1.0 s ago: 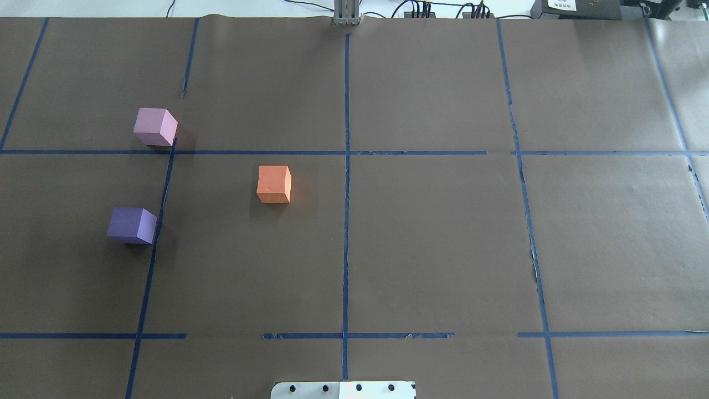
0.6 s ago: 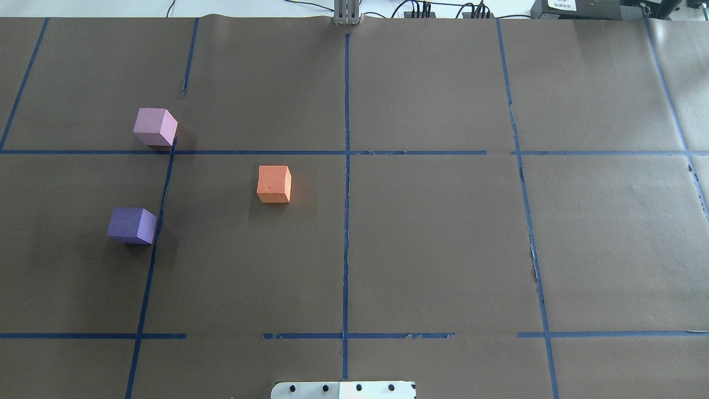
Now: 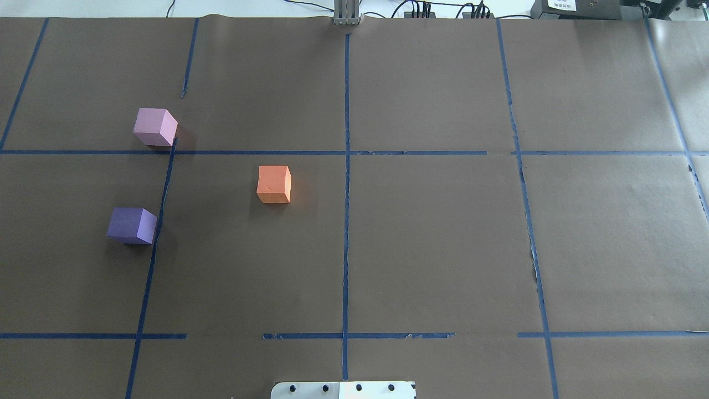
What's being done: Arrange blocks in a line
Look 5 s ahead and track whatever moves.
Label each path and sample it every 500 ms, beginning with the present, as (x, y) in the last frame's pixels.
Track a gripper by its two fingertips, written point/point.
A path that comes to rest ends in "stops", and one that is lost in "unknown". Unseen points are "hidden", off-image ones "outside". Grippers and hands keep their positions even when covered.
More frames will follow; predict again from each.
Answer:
orange block: (274, 184) (274, 184) (274, 184) (274, 184) (274, 184) (274, 184) (264, 179) (204, 168) (154, 165) (141, 170) (144, 174)
robot's left gripper: outside (49, 93)/(91, 98) (179, 134)/(221, 132) (233, 159)/(274, 154) (249, 174)/(289, 170) (253, 185)/(292, 182) (258, 185)/(281, 183) (196, 169)/(220, 168) (137, 165)/(161, 167) (131, 172)/(155, 173) (126, 171)/(159, 173)

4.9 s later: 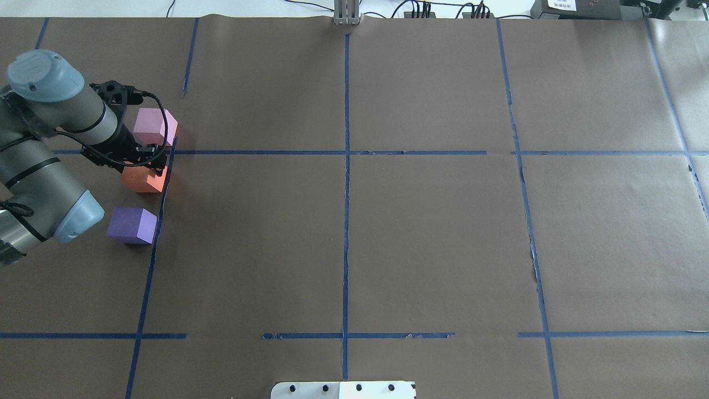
robot's left gripper: (129, 172)/(157, 174) (104, 148)/(145, 151) outside/(14, 103) outside outside outside outside stops

